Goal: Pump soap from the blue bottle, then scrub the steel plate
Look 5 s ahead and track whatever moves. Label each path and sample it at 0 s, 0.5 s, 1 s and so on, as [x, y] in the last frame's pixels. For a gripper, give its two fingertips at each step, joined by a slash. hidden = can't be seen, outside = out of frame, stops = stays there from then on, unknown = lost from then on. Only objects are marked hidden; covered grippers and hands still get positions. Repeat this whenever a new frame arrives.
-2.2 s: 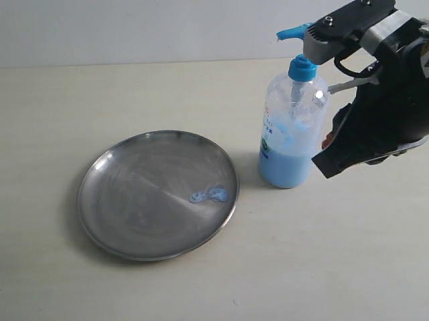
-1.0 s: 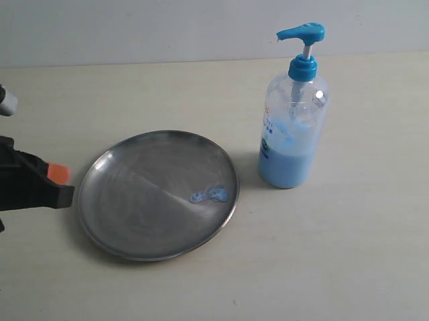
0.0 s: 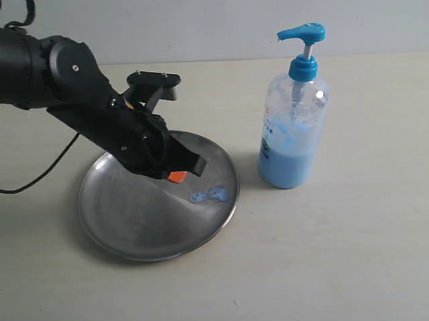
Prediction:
robot's left gripper: [182, 178]/[182, 178] [198, 190]/[198, 191] [204, 192]/[204, 192] [209, 198]/[210, 198] [229, 194]/[229, 195] [234, 199]/[235, 199] [229, 198]/[229, 198] [201, 205]/[201, 205] [204, 218]/[205, 218] [230, 193]/[231, 193] [216, 194]/[217, 195]

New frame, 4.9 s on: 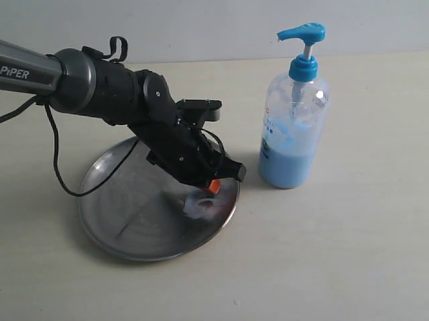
robot's left gripper: [222, 193]/[222, 194] [198, 212]/[199, 212] [217, 204]/[217, 204] [227, 199]/[227, 200] [220, 190]/[221, 190] [195, 198]/[195, 199] [187, 209]/[188, 209] [207, 212]/[208, 212] [228, 202]/[228, 202] [197, 189]/[197, 190] [187, 206]/[188, 207]

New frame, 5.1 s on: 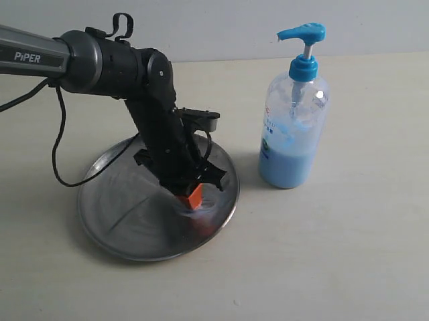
robot's left gripper: [196, 208]/[196, 209] [222, 198]/[222, 198] [202, 193]/[202, 193] [183, 221]/[183, 221] [221, 201]/[222, 202] [192, 194]/[193, 195] [202, 217]/[202, 217] [208, 193]/[209, 193] [196, 204]/[196, 204] [206, 167]/[207, 167] [207, 96]/[207, 96]

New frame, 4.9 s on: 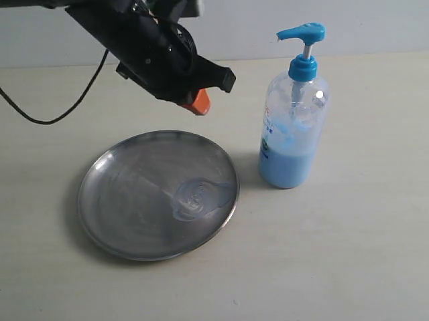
robot's left gripper: [209, 110]/[210, 110] [166, 81]/[167, 81] [91, 46]/[92, 46] outside outside outside outside outside outside outside outside

